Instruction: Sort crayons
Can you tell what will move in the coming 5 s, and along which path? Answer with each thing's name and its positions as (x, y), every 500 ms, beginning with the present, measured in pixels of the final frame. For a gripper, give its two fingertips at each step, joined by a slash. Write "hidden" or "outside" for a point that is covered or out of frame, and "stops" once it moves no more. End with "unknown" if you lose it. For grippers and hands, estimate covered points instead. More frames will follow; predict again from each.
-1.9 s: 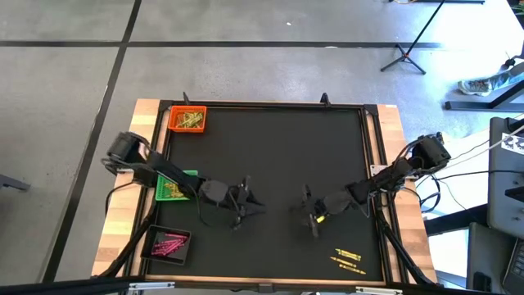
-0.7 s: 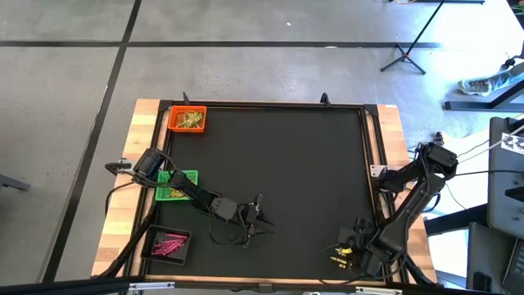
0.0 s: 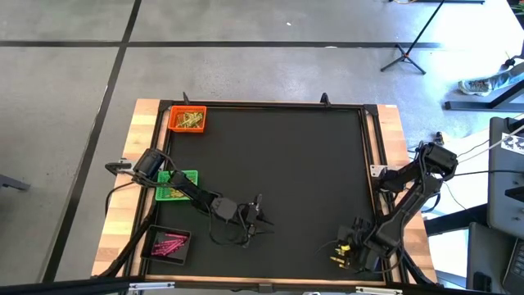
yellow-green crayon: (348, 253) (348, 253) hidden (324, 227) (306, 220) (296, 212) (293, 212) (286, 212) (279, 211) hidden hidden
left gripper: (274, 224)/(273, 232) (275, 223)/(274, 231) (275, 223)/(274, 231) (275, 215)/(275, 226) (275, 212)/(276, 225) (278, 209)/(278, 221) (284, 208)/(284, 218) (282, 209)/(282, 216) (280, 210)/(280, 213) (232, 192)/(232, 196) (201, 170)/(201, 173)
right gripper: (347, 249)/(345, 256) (347, 252)/(346, 255) (343, 245)/(342, 248) (326, 229)/(325, 232) (303, 218)/(303, 222) (292, 210)/(292, 213) (290, 210)/(290, 214) stops

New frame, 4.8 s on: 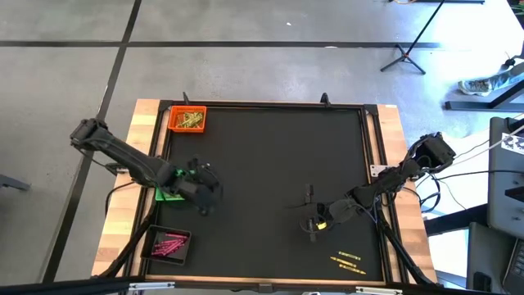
left gripper: (204, 182)/(204, 185) (197, 152)/(198, 155) (193, 128)/(194, 130) (192, 118)/(194, 121) (187, 118)/(192, 125) (197, 115)/(202, 123) (235, 157)/(235, 166) (241, 178)/(241, 186) (248, 199)/(248, 207) stops
right gripper: (287, 207)/(288, 218) (287, 207)/(288, 218) (287, 207)/(289, 218) (289, 204)/(290, 215) (290, 198)/(290, 210) (289, 197)/(289, 209) (289, 200)/(290, 211) (308, 218)/(308, 229) (328, 236)/(326, 246) (342, 246)/(339, 255) (349, 251)/(347, 257)

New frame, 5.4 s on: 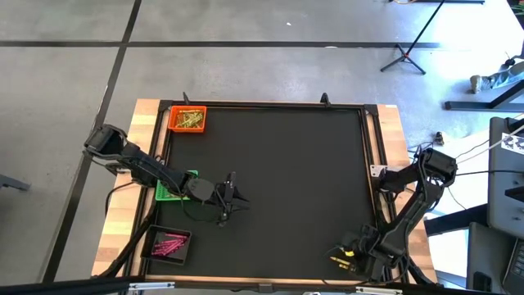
yellow-green crayon: (347, 252) (345, 250) (343, 249) (328, 239) (305, 221) (289, 206) (282, 198) (280, 198) (278, 199) (269, 197) (235, 169)
left gripper: (250, 201)/(250, 208) (250, 201)/(250, 208) (250, 201)/(250, 208) (250, 198)/(250, 207) (251, 197)/(250, 208) (256, 200)/(256, 212) (264, 197)/(264, 208) (268, 197)/(268, 205) (271, 197)/(271, 202) (266, 196)/(266, 199) (222, 171)/(222, 174)
right gripper: (347, 250)/(346, 253) (345, 248)/(343, 252) (343, 248)/(341, 251) (328, 237)/(327, 240) (305, 220)/(305, 223) (285, 203)/(285, 206) (276, 196)/(276, 199) (274, 196)/(274, 199) (273, 197)/(273, 200) (273, 195)/(273, 204) (274, 195)/(275, 205)

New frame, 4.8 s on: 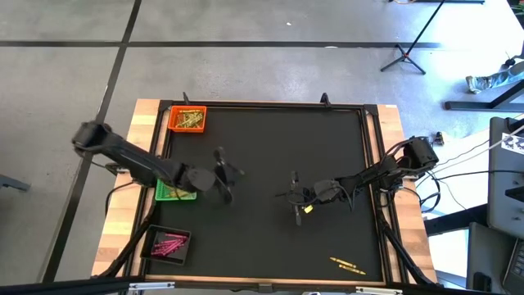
yellow-green crayon: (235, 169) hidden hidden hidden hidden hidden hidden hidden (190, 113) stops
left gripper: (237, 169)/(237, 171) (200, 175)/(199, 178) (182, 181)/(181, 184) (185, 169)/(185, 172) (191, 135)/(192, 138) (191, 119)/(193, 122) (187, 116)/(192, 124) (228, 125)/(231, 134) (240, 173)/(239, 183) (252, 208)/(250, 218) (255, 217)/(255, 227)
right gripper: (274, 195)/(275, 205) (274, 195)/(275, 205) (275, 195)/(276, 205) (278, 182)/(276, 193) (276, 169)/(274, 180) (277, 158)/(274, 168) (278, 153)/(274, 163) (277, 159)/(274, 170) (291, 191)/(291, 202) (318, 220)/(316, 231) (335, 248)/(332, 258)

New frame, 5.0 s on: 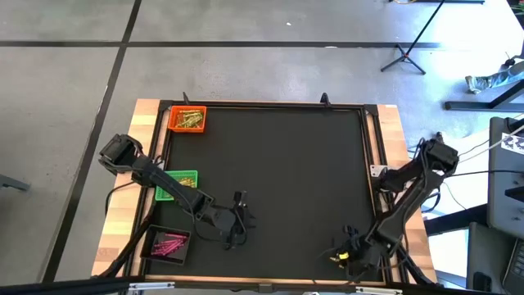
yellow crayon: (343, 262) (343, 262) (343, 257) (336, 245) (328, 233) (318, 220) (298, 208) (286, 200) (282, 200) (278, 201) (250, 199)
left gripper: (255, 217)/(255, 227) (255, 217)/(255, 227) (255, 217)/(255, 227) (258, 213)/(258, 224) (261, 210)/(261, 222) (264, 206)/(264, 219) (267, 203)/(267, 216) (271, 197)/(271, 209) (277, 198)/(278, 207) (275, 199)/(276, 204) (253, 197)/(253, 201)
right gripper: (335, 248)/(332, 258) (342, 258)/(340, 264) (343, 256)/(341, 259) (335, 243)/(334, 247) (328, 231)/(327, 234) (317, 219)/(316, 222) (294, 206)/(294, 210) (279, 198)/(279, 202) (277, 198)/(277, 203) (277, 198)/(278, 207) (285, 206)/(288, 217)

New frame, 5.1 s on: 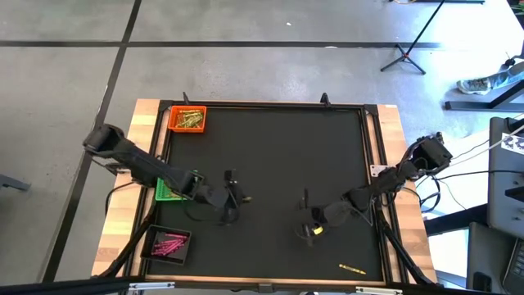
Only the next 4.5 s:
yellow crayon: (243, 198) hidden hidden hidden hidden hidden (183, 183) stops
left gripper: (247, 197)/(247, 200) (192, 188)/(191, 191) (188, 186)/(187, 192) (185, 185)/(183, 193) (182, 184)/(179, 193) (216, 199)/(215, 208) (246, 211)/(245, 220) (251, 210)/(250, 218) (252, 205)/(252, 214) (253, 203)/(253, 211)
right gripper: (287, 208)/(291, 219) (285, 204)/(285, 216) (284, 204)/(285, 215) (284, 203)/(284, 215) (283, 203)/(284, 215) (303, 219)/(304, 231) (325, 237)/(324, 249) (347, 257)/(344, 267) (354, 266)/(351, 272) (351, 264)/(350, 267)

